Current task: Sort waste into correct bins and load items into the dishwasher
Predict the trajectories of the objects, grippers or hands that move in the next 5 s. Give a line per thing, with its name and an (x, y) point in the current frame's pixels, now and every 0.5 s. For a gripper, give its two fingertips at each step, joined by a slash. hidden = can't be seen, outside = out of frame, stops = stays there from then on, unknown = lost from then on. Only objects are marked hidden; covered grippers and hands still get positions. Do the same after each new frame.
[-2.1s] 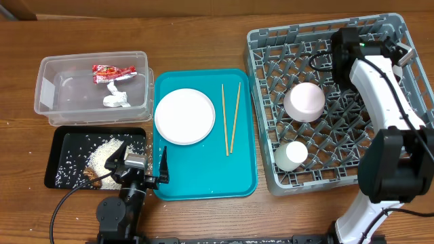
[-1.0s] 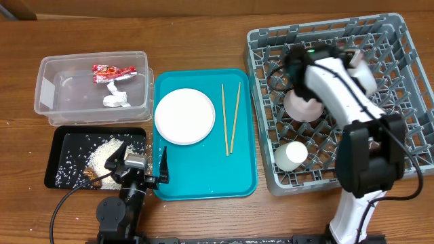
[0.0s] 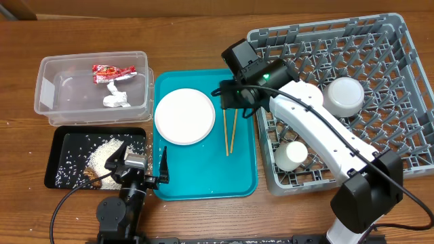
pale pink plate: (184, 117) (186, 119) (197, 102) (229, 64) (282, 47) (301, 46) (294, 51) (289, 53) stops
robot's right gripper: (221, 98)/(239, 97) (208, 118)/(222, 120) (222, 125)/(222, 125) (287, 66)/(287, 66) (332, 54)/(333, 54) (322, 58)/(324, 59) (306, 63)/(318, 65) (225, 97)/(240, 96) (216, 122)/(228, 121) (224, 131)/(224, 131) (231, 89)/(231, 89)

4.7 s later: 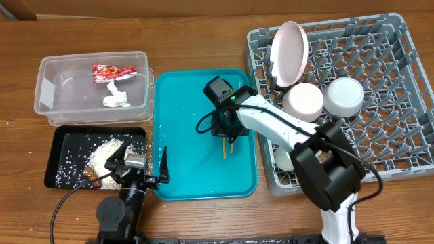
wooden chopstick: (223, 122) (223, 122) (223, 122) (223, 122) (231, 119) (270, 61) hidden hidden hidden hidden hidden
wooden chopstick: (235, 118) (235, 118) (235, 118) (235, 118) (235, 118) (235, 118) (235, 118) (235, 118) (240, 118) (244, 119) (246, 119)
robot's right gripper: (225, 130)/(225, 130) (264, 74)/(264, 74) (209, 105)/(227, 104) (224, 121)/(227, 121) (233, 109)/(233, 109) (270, 65)/(270, 65) (235, 93)/(248, 89) (225, 110)/(240, 111) (230, 123)/(233, 123) (232, 128)/(238, 128) (238, 114)/(249, 115)

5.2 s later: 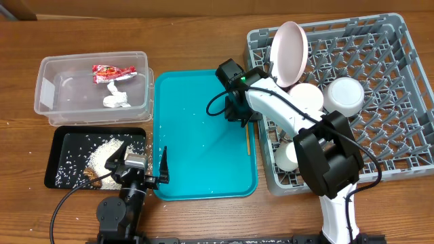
wooden chopstick: (246, 119) (247, 119) (246, 119) (239, 120) (252, 88) (271, 52) (265, 83) hidden hidden hidden hidden
robot's right gripper: (237, 116)/(248, 117) (234, 122)/(245, 123) (236, 119)/(247, 118) (238, 123)/(247, 121) (221, 120)/(221, 120) (272, 64)/(272, 64) (262, 87)/(280, 83) (257, 100)/(298, 80) (320, 138)/(369, 117) (347, 110)/(398, 110) (326, 135)/(366, 136)

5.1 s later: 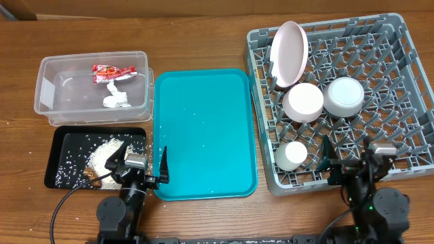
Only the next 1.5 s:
robot's right gripper: (324, 135)/(364, 136) (317, 134)/(353, 134) stops

